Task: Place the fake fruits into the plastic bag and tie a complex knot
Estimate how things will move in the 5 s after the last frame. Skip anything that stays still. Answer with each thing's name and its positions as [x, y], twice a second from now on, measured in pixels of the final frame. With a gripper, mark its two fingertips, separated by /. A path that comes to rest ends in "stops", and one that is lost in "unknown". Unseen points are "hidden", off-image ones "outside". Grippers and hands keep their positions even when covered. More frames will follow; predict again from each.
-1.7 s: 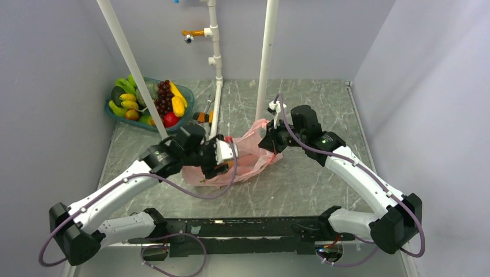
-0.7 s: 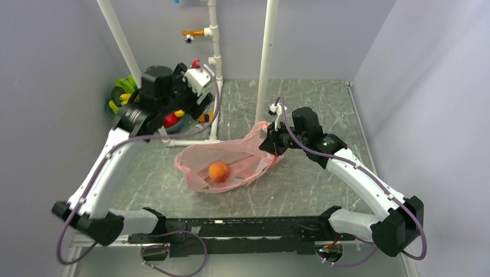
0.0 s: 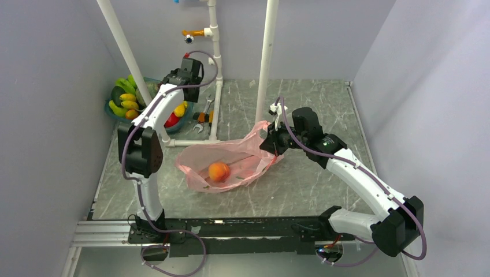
yellow fake mango: [178, 107] [177, 107] [179, 104] [194, 111] [218, 136] [233, 168] [248, 165] stops
robot's left gripper: [173, 96]/[189, 99] [168, 105]/[185, 106] [173, 107]/[182, 107] [184, 91]/[194, 95] [226, 144]/[228, 156] [226, 152]/[229, 174] [216, 99]/[229, 121] [182, 79]/[203, 88] [163, 89]/[181, 97] [159, 94]/[176, 101] [160, 100]/[171, 104]

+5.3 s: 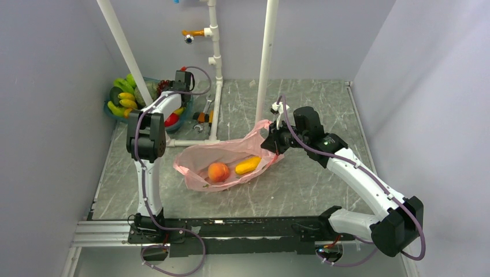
dark red grape bunch: [165, 93] hidden hidden [184, 83] [214, 119] [226, 161] [234, 180] stops
robot's left gripper: [165, 102]/[167, 103] [161, 94]/[161, 94] [170, 84]/[170, 84] [176, 68]/[176, 68] [209, 95]/[209, 95] [230, 147]/[230, 147] [217, 129]/[226, 151] [152, 129]/[168, 137] [102, 135]/[120, 132] [97, 99]/[112, 98] [105, 94]/[121, 93]

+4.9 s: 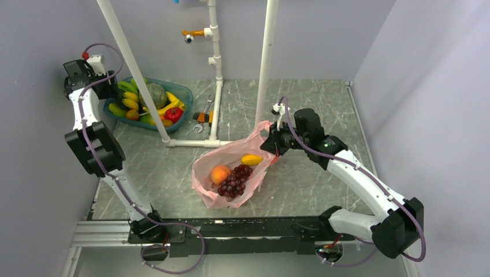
dark green fake avocado: [119, 97] [121, 97] [121, 96] [142, 111] [163, 126] [200, 142] hidden [234, 160] stops
robot's left gripper: [104, 94]/[120, 93] [111, 97]/[128, 95] [117, 97]/[128, 96] [98, 78]/[112, 76] [105, 99]/[120, 102] [203, 136]/[207, 151] [245, 159]/[242, 174] [236, 142]/[234, 167] [216, 171]/[205, 198] [209, 195]/[209, 195] [202, 181]/[202, 181]
robot's right gripper: [261, 147]/[261, 146] [261, 148]/[262, 147] [263, 148]/[263, 148] [262, 148]/[262, 148] [262, 149]/[262, 148] [262, 149]/[262, 149] [262, 148]/[262, 148] [263, 148]/[263, 148] [263, 149]/[263, 148] [264, 151]/[269, 146] [276, 144]/[286, 135]

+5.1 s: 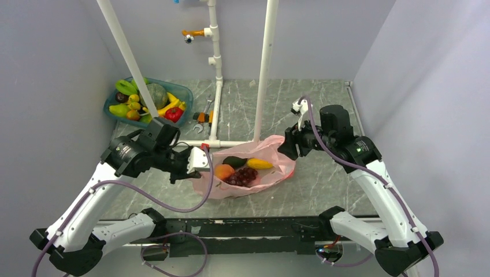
pink plastic bag: [243, 168] [243, 163] [240, 167] [235, 156] [243, 150] [246, 165] [244, 165] [243, 161] [245, 162] stops
robot's left gripper: [201, 177]/[201, 177] [199, 152]/[199, 152] [189, 146]/[189, 146] [189, 100]/[189, 100] [192, 129]/[192, 129] [186, 125]/[186, 125] [185, 122]/[185, 122] [183, 103]/[193, 128] [269, 101]/[267, 126] [294, 130]/[290, 144] [285, 140]/[285, 140]
robot's right gripper: [278, 149]/[287, 140] [289, 138]/[289, 138] [286, 141]/[286, 141] [287, 128]/[287, 128] [287, 130]/[287, 130] [292, 136]/[292, 136] [292, 146]/[300, 136] [289, 139]/[290, 139] [287, 145]/[287, 145] [287, 145]/[288, 145] [286, 162]/[300, 137]

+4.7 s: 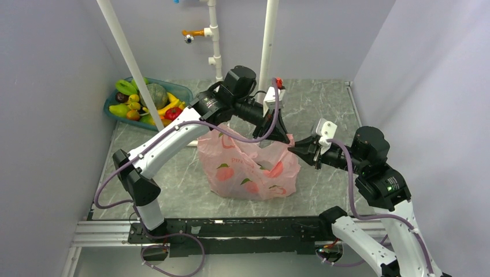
pink plastic bag: [248, 165] [244, 165] [243, 166] [247, 171] [251, 178] [249, 178] [246, 180] [244, 185] [237, 184] [231, 184] [232, 184]
robot's left gripper: [290, 141]/[290, 142] [285, 139]/[285, 139] [279, 124]/[275, 144] [239, 146]/[236, 166] [237, 184]/[237, 184] [245, 171]/[243, 190] [258, 137]/[261, 158] [228, 170]/[227, 185] [218, 197]/[218, 199] [228, 147]/[229, 167] [237, 128]/[245, 146]
robot's right gripper: [287, 147]/[289, 144] [277, 155]/[289, 131] [269, 150]/[269, 150] [272, 152]/[272, 152] [267, 161]/[267, 161] [264, 154]/[264, 154] [258, 157]/[258, 157] [265, 163]/[265, 163] [245, 152]/[245, 152] stops

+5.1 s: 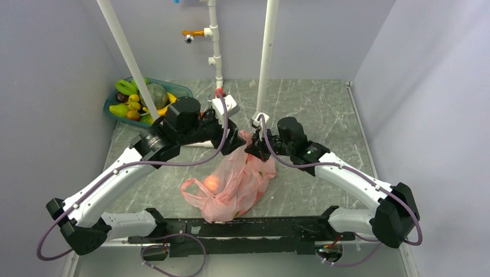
pink plastic bag: [232, 184] [232, 184] [231, 183] [231, 181] [231, 180] [233, 175] [236, 169] stops
robot's left gripper: [236, 126]/[246, 141] [246, 131]/[246, 131] [246, 128]/[246, 128] [242, 129]/[242, 129] [221, 114]/[230, 136] [208, 146]/[214, 160] [215, 139]/[215, 139] [213, 147]/[213, 147] [215, 146]/[215, 147] [215, 145]/[217, 150] [219, 131]/[219, 137]
robot's right gripper: [245, 150]/[245, 150] [242, 157]/[250, 144] [231, 138]/[248, 128] [241, 154]/[242, 153] [240, 156]/[240, 156] [245, 154]/[246, 153] [243, 132]/[244, 131] [244, 143]/[258, 125] [232, 158]/[239, 139] [224, 154]/[224, 150] [224, 152]/[224, 152]

